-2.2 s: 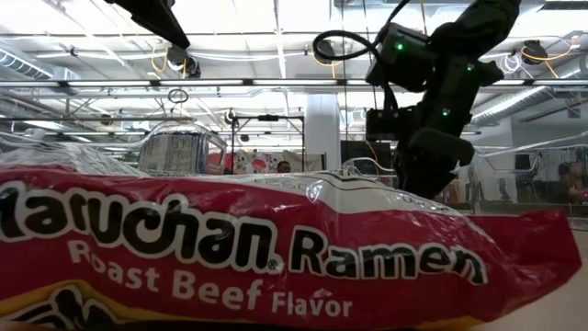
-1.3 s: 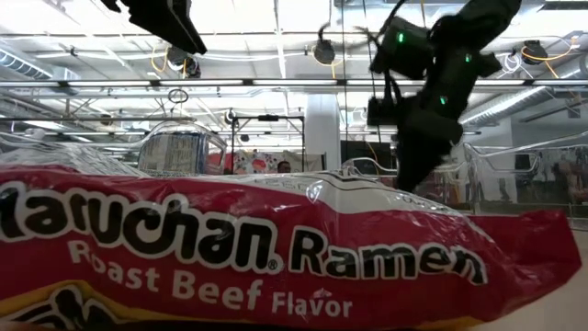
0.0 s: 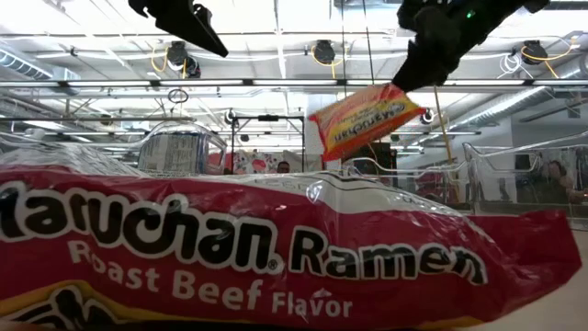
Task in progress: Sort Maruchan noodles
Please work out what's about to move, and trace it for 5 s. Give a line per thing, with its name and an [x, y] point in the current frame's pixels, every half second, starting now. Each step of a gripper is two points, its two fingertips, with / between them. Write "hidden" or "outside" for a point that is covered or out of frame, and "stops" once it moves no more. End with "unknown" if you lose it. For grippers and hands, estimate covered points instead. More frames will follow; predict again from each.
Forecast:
orange Maruchan ramen packet: [365, 121] [396, 63] [452, 44] [500, 54] [529, 88] [554, 134] [549, 150] [535, 158] [534, 173] stops
robot's left gripper: [227, 55]/[218, 52] [230, 52]/[222, 48] [221, 82]/[214, 79] [236, 66]/[232, 61] [237, 64]/[233, 60] [238, 62]/[234, 58] [243, 55]/[239, 51] [247, 49]/[243, 44] [247, 48]/[243, 43] [247, 45]/[242, 37] [240, 44]/[232, 32]
robot's right gripper: [386, 91]/[386, 91] [421, 40]/[421, 40] [481, 21]/[481, 21] outside [559, 37]/[559, 37] [576, 78]/[576, 78] [538, 87]/[538, 87] [556, 97]/[557, 97] [539, 98]/[544, 101] [461, 86]/[466, 89] [386, 62]/[390, 67]

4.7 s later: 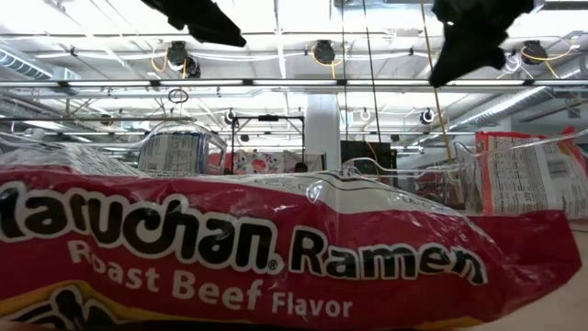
robot's left gripper: [245, 44]/[238, 35] [237, 44]/[228, 31] [225, 48]/[213, 36] [202, 59]/[187, 43] [201, 55]/[192, 36] [193, 47]/[181, 28] [193, 43]/[187, 24] [205, 41]/[199, 23] [208, 37]/[200, 21] [206, 38]/[200, 21] [214, 30]/[208, 11]
robot's right gripper: [432, 77]/[436, 81] [363, 66]/[366, 70] [322, 88]/[326, 91] [315, 98]/[317, 102] [325, 109]/[327, 112] [325, 136]/[328, 138] [326, 155]/[329, 157] [323, 160]/[326, 159] [321, 201]/[324, 196] [318, 208]/[320, 204] [309, 199]/[309, 197]

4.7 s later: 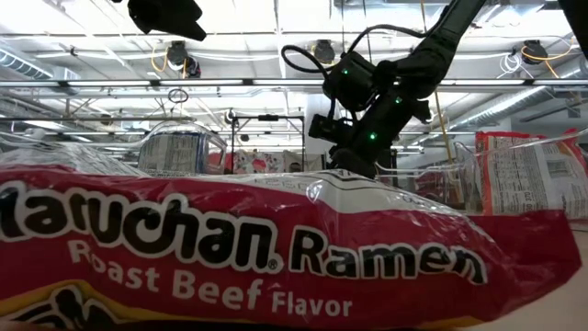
dark red Maruchan ramen packet: hidden hidden hidden hidden hidden [321, 109] [327, 98] [339, 91] [350, 96] [370, 120] [365, 147]
robot's left gripper: [206, 37]/[201, 17] [221, 31]/[215, 16] [227, 32]/[222, 17] [228, 35]/[225, 21] [251, 19]/[252, 3] [282, 43]/[298, 45] [287, 53]/[310, 56] [268, 44]/[284, 26] [274, 61]/[286, 45] stops
robot's right gripper: [316, 206]/[317, 202] [305, 195]/[305, 195] [309, 165]/[309, 165] [324, 109]/[324, 109] [337, 66]/[337, 66] [339, 58]/[339, 58] [343, 51]/[343, 51] [352, 43]/[352, 43] [359, 54]/[359, 54] [372, 80]/[372, 80] [365, 108]/[365, 108]

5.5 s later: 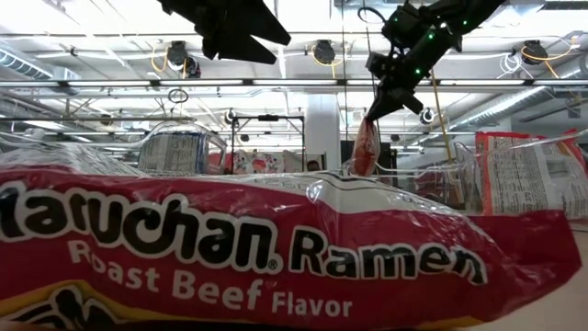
dark red Maruchan ramen packet: [366, 154] [388, 184] [401, 201] [401, 201] [401, 201] [401, 201] [401, 201] [401, 201] hidden hidden hidden
dark red Maruchan ramen packet: [250, 252] [250, 252] [250, 252] [250, 252] [250, 252] [250, 252] [250, 252] [250, 252] [295, 256] [327, 258] [315, 255]
robot's left gripper: [276, 59]/[288, 41] [279, 52]/[291, 32] [278, 43]/[288, 18] [225, 35]/outside [194, 4]/outside [211, 15]/outside [131, 97]/outside [170, 188]/[65, 218] [193, 225]/[102, 262] [213, 214]/[123, 248] [201, 233]/[135, 258]
robot's right gripper: [367, 115]/[367, 115] [365, 111]/[364, 108] [371, 59]/[371, 61] [413, 41]/[404, 53] [399, 4]/[391, 22] outside outside outside outside outside outside

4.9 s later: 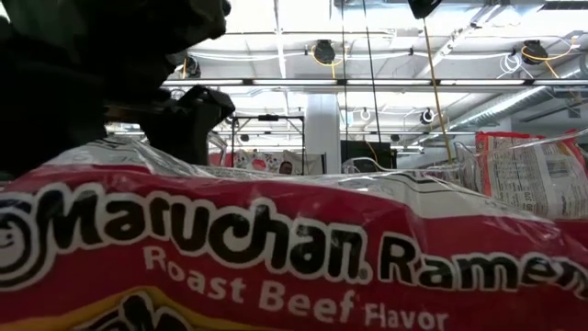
dark red Maruchan ramen packet: [317, 258] [306, 241] [294, 224] [282, 189] [275, 95] [277, 80] [276, 70] [270, 69] [270, 70] [265, 54] [260, 42]
robot's left gripper: [208, 223]/[138, 248] [195, 242]/[138, 262] [196, 240]/[191, 242] [243, 107]/[243, 107] [267, 32]/[267, 32] [266, 20]/[266, 20] [269, 24]/[269, 24] [265, 20]/[265, 20] [264, 22]/[264, 22] outside outside
robot's right gripper: outside outside outside outside outside/[349, 3] [346, 9]/[345, 27] [345, 17]/[344, 35] [350, 9]/[345, 32] [346, 46]/[342, 67] [339, 78]/[335, 96] [328, 47]/[317, 74]

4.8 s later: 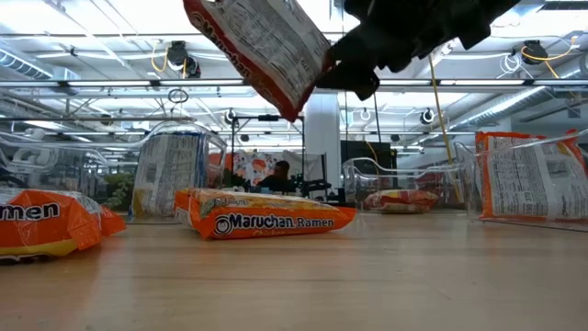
dark red Maruchan ramen packet: [261, 41] [258, 42] [255, 42] [262, 58] [293, 113] [327, 129] [367, 144] [386, 160] [375, 168] [375, 174] [385, 182]
robot's left gripper: outside outside outside outside [256, 9]/[257, 4] [234, 46]/[233, 42] [219, 62]/[216, 59] [222, 60]/[219, 58] [224, 58]/[221, 55] [226, 53]/[223, 49] [238, 33]/[235, 24]
robot's right gripper: [332, 54]/[321, 81] [330, 45]/[321, 63] [325, 56]/[324, 58] [318, 69]/[318, 69] [316, 83]/[316, 83] [340, 87]/[340, 87] [378, 107]/[378, 107] [392, 128]/[392, 128] [376, 129]/[376, 129] [386, 145]/[386, 145] [418, 146]/[418, 146]

